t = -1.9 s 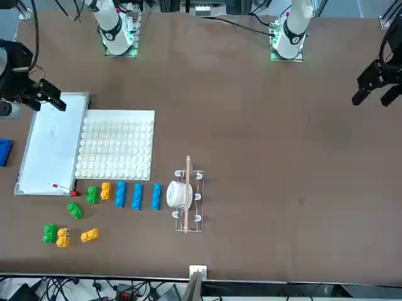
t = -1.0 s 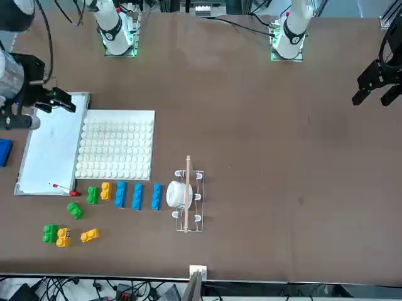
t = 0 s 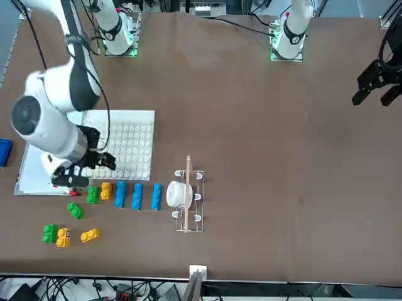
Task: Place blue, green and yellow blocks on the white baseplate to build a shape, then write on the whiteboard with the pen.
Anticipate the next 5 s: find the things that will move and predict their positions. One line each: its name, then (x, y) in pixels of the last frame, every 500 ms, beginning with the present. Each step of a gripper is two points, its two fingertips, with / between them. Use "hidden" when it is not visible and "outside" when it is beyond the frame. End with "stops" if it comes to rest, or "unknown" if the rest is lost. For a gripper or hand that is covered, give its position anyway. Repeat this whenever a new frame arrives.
long blue block: (121, 194) (121, 194) (121, 194) (121, 194) (121, 194) (121, 194) (119, 194) (118, 196) (114, 191) (107, 172) (97, 142)
left gripper: (114, 168)/(92, 168) (124, 191)/(104, 191) (129, 195)/(110, 194) (132, 197)/(113, 196) (132, 196)/(113, 195) (131, 194)/(112, 193) (124, 193)/(115, 192) (123, 194)/(114, 193) (119, 189)/(110, 189) (112, 169)/(102, 170) (102, 136)/(93, 140)

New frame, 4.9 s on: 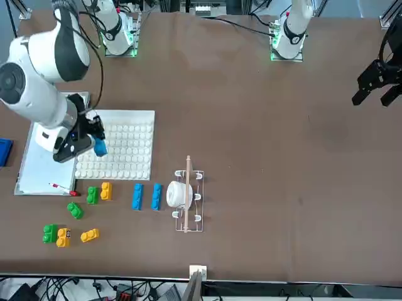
long blue block: (98, 144) (95, 135) (92, 117) (94, 111) (104, 109) (111, 110) (113, 111) (114, 111) (115, 113) (115, 116) (116, 117)
left gripper: (103, 139)/(94, 142) (99, 129)/(90, 135) (96, 108)/(87, 117) (97, 103)/(89, 112) (105, 103)/(100, 113) (111, 105)/(107, 116) (113, 106)/(110, 117) (114, 107)/(111, 118) (115, 109)/(113, 120) (116, 112)/(113, 122) (116, 112)/(114, 123)

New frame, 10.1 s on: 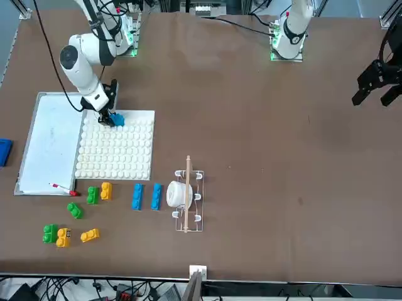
left gripper: (115, 115)/(112, 126) (115, 115)/(112, 126) (114, 111)/(111, 129) (113, 107)/(108, 126) (111, 115)/(103, 135) (109, 140)/(97, 159) (112, 171)/(96, 187) (114, 184)/(99, 194) (113, 186)/(100, 192) stops

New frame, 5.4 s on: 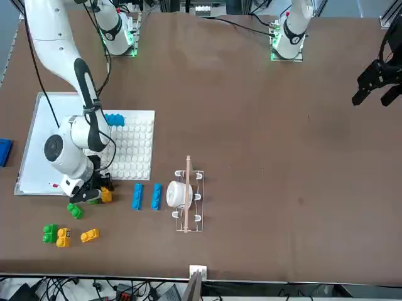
yellow block: (106, 194) (108, 183) (112, 161) (115, 140) (115, 132) stops
left gripper: (112, 190)/(101, 193) (113, 179)/(102, 183) (117, 157)/(107, 160) (120, 137)/(110, 138) (121, 129)/(110, 130) (121, 129)/(110, 130) (121, 128)/(111, 130) (122, 128)/(112, 129) (123, 129)/(113, 130) (123, 129)/(113, 130) (126, 130)/(111, 131)

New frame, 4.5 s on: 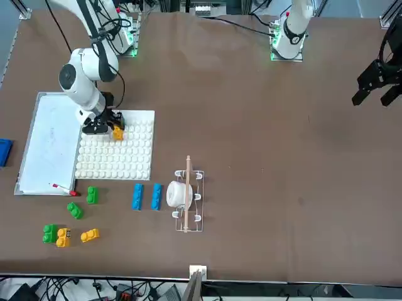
left gripper: (123, 129)/(113, 130) (126, 130)/(111, 131) (127, 132)/(109, 133) (124, 143)/(105, 144) (129, 164)/(110, 164) (143, 186)/(124, 184) (144, 190)/(128, 189) (145, 193)/(129, 192) (145, 196)/(131, 194) stops

